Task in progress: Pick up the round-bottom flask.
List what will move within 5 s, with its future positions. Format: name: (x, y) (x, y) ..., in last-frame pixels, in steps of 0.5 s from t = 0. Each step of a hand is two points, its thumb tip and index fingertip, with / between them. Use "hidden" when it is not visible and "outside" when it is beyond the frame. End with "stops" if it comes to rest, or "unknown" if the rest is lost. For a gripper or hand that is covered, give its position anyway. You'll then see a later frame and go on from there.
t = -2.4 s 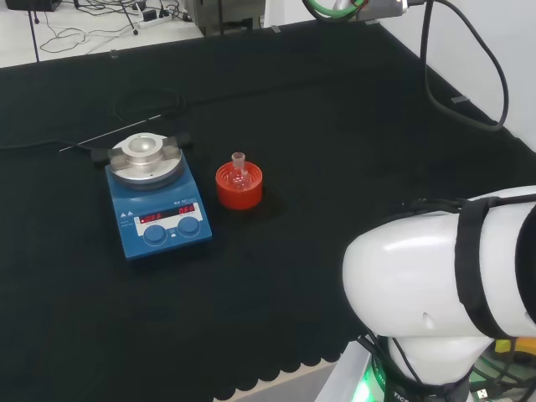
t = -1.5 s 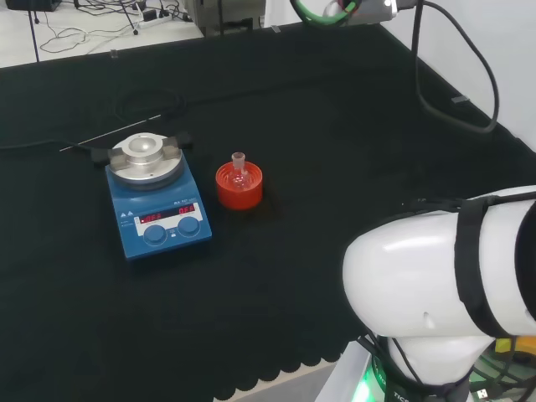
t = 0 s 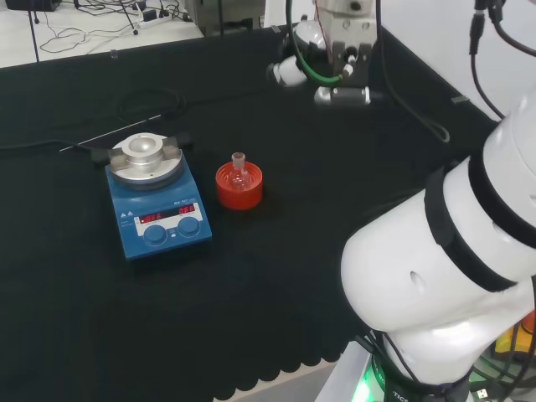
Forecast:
white and black robot hand: (270, 71)/(281, 49) (261, 109)/(272, 84) (253, 136)/(263, 110) (244, 146)/(254, 121) (235, 157)/(245, 132) (234, 160)/(244, 135) (235, 162)/(244, 137) (234, 165)/(244, 141) (230, 168)/(240, 147) stops

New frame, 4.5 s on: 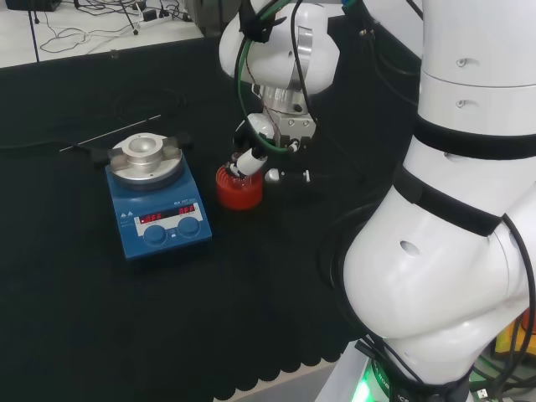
white and black robot hand: (228, 168)/(236, 149) (229, 167)/(238, 149) (229, 166)/(239, 148) (228, 164)/(238, 147) (228, 164)/(238, 146) (231, 168)/(241, 149) (234, 173)/(245, 152) stops

